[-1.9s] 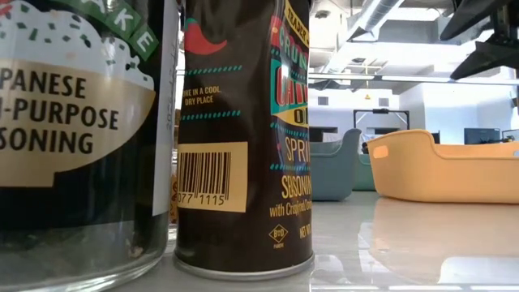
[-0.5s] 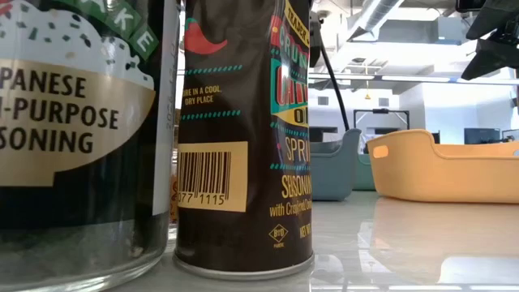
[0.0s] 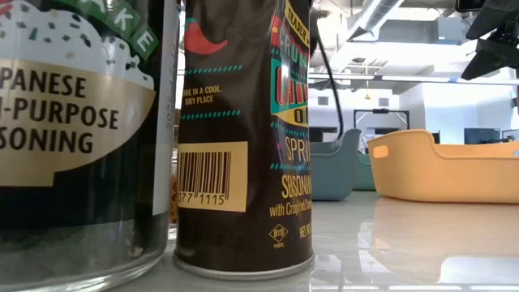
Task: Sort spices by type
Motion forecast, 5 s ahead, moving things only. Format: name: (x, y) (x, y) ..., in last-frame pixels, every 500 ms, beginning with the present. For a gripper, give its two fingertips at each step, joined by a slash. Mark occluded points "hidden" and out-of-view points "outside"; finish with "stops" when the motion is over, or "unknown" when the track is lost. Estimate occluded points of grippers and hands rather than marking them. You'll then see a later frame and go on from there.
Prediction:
green-label spice jar with black lid: hidden hidden hidden hidden hidden hidden hidden hidden hidden (463, 36) (473, 103)
robot's left gripper: (237, 145)/(263, 139) (243, 72)/(257, 54) (242, 50)/(246, 24) (173, 1)/outside outside outside outside outside outside (181, 8)/outside (202, 32)/outside
robot's right gripper: (469, 39)/(464, 79) (440, 7)/(434, 56) outside/(379, 22) outside/(460, 42) outside outside outside outside outside outside/(498, 12) (496, 89)/(501, 96)

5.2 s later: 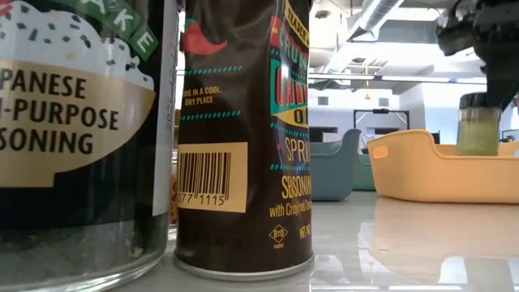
green-label spice jar with black lid: (478, 136) (476, 152) (475, 159) stops
robot's left gripper: (205, 38)/(215, 4) (209, 44)/(219, 14) (209, 44)/(219, 14) (209, 45)/(220, 15) (211, 54)/(226, 26) (187, 60)/(204, 43) (156, 67)/(169, 59) (158, 106)/(175, 100) (160, 115)/(177, 109) (153, 114)/(175, 112) (156, 127)/(176, 126)
robot's right gripper: (495, 110)/(499, 115) (490, 135)/(494, 136) (489, 135)/(493, 136) (487, 134)/(493, 136) (479, 103)/(486, 109) (465, 78)/(475, 91) (453, 75)/(469, 88) (446, 78)/(464, 90) stops

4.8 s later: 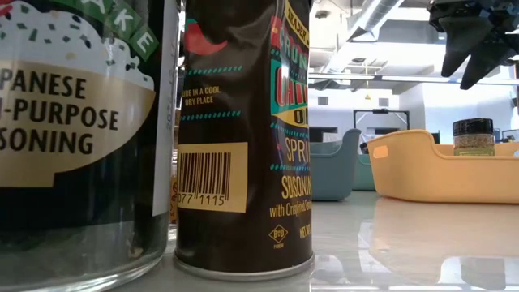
robot's left gripper: (157, 116)/(177, 115) (148, 137)/(166, 136) (148, 138)/(160, 137) (143, 148)/(155, 148) (143, 147)/(151, 148) (167, 117)/(178, 116) (235, 65)/(249, 56) (263, 91)/(280, 80) (261, 128)/(277, 121) (258, 133)/(273, 128) (256, 133)/(275, 128)

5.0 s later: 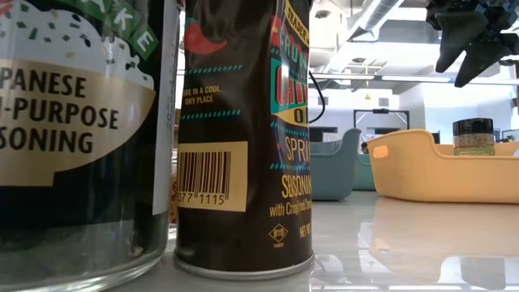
brown chili onion seasoning can: (245, 134) (245, 134) (245, 134) (245, 134) (245, 134) (245, 134) (245, 134) (245, 135) (255, 126) (301, 78) (348, 31)
robot's left gripper: (256, 133)/(275, 128) (257, 107)/(275, 99) (221, 69)/(233, 57) (205, 52)/(216, 28) (174, 54)/(174, 27) (150, 69)/(134, 41) (128, 65)/(97, 31) (123, 62)/(88, 25) (123, 61)/(90, 24) (124, 61)/(90, 23) (123, 60)/(92, 20)
robot's right gripper: (438, 73)/(458, 88) (436, 72)/(456, 87) (441, 76)/(458, 89) (416, 61)/(423, 78) (372, 11)/(362, 39) outside/(329, 20) outside/(283, 8) outside/(277, 44) (267, 14)/(248, 85) (273, 20)/(259, 80) outside/(340, 5)

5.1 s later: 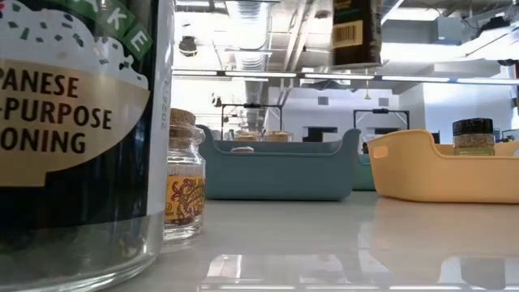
brown chili onion seasoning can: (357, 21) (372, 57) (388, 92) (403, 128) (413, 149) (419, 157) (420, 160) hidden hidden hidden hidden
robot's left gripper: (123, 60)/(92, 20) (128, 54)/(97, 10) (134, 53)/(110, 12) (137, 53)/(115, 15) stops
robot's right gripper: outside/(351, 3) (387, 55)/(389, 57) (397, 114)/(407, 116) (393, 129)/(405, 131) (400, 141)/(415, 141) (407, 150)/(423, 151) (403, 152)/(421, 152) (402, 154)/(419, 155) (402, 154)/(419, 155) (398, 153)/(423, 154) (389, 122)/(418, 126)

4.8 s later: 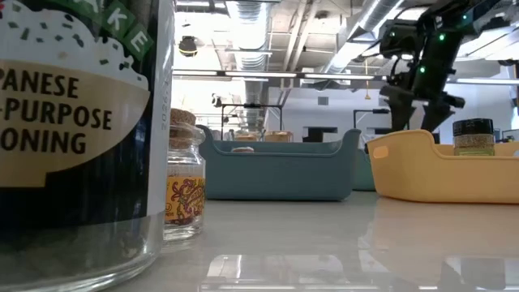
robot's left gripper: (138, 53)/(116, 17) (132, 58)/(124, 10) (127, 58)/(128, 17) (119, 24)/outside outside outside outside outside outside outside (170, 2)/outside
robot's right gripper: (392, 136)/(420, 138) (376, 82)/(404, 96) (385, 56)/(417, 81) (412, 56)/(448, 82) (420, 56)/(451, 81) (427, 53)/(452, 80) (425, 52)/(452, 79) (423, 52)/(452, 79) (423, 52)/(452, 79) (417, 52)/(442, 80) outside/(370, 39)

